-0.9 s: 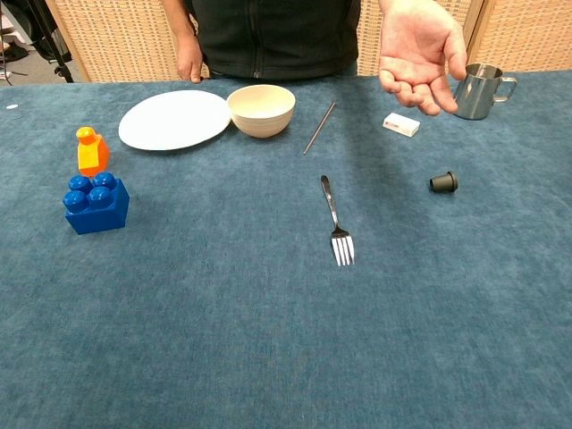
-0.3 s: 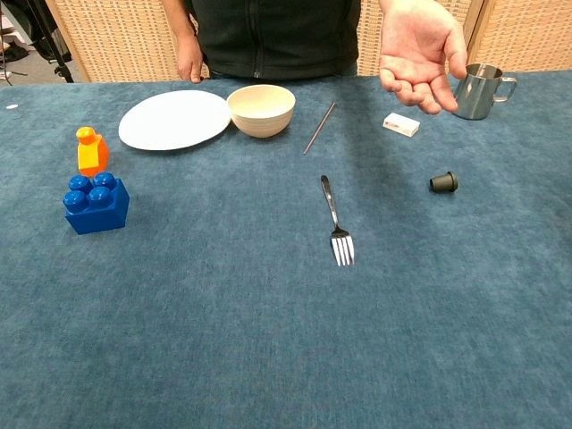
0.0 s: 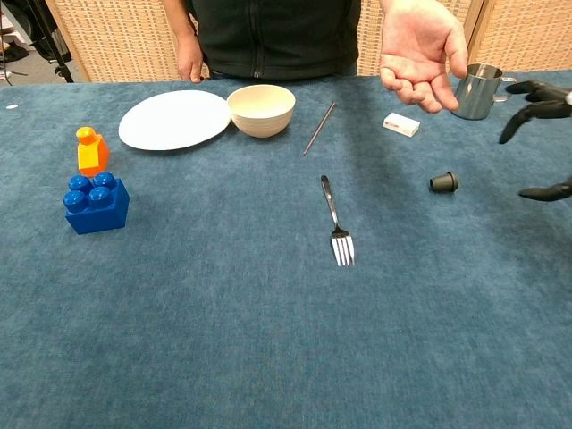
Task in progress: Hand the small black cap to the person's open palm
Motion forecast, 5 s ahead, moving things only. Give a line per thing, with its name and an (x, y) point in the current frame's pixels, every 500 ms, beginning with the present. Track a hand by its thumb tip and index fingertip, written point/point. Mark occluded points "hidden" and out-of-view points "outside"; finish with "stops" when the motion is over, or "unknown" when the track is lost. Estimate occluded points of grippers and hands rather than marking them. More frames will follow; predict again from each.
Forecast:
small black cap: (443, 182) (443, 182) (443, 182) (443, 182) (446, 182) (462, 172) hidden hidden (443, 7) (416, 39) (438, 67)
robot hand: (519, 193)/(500, 142) (457, 181)/(445, 151) (450, 189)/(437, 160) (444, 192)/(434, 168) (446, 193)/(443, 174) (461, 184)/(460, 165) outside outside (440, 24)/(439, 0) (425, 48)/(405, 4) (472, 46)/(460, 0)
human hand on the right: (460, 76)/(455, 108) (462, 75)/(457, 107) (462, 75)/(457, 107) (464, 74)/(458, 107) (464, 74)/(459, 107) (465, 73)/(459, 107) (466, 73)/(461, 106) (469, 73)/(463, 105) (469, 72)/(465, 103) (469, 72)/(464, 96) (467, 71)/(462, 86)

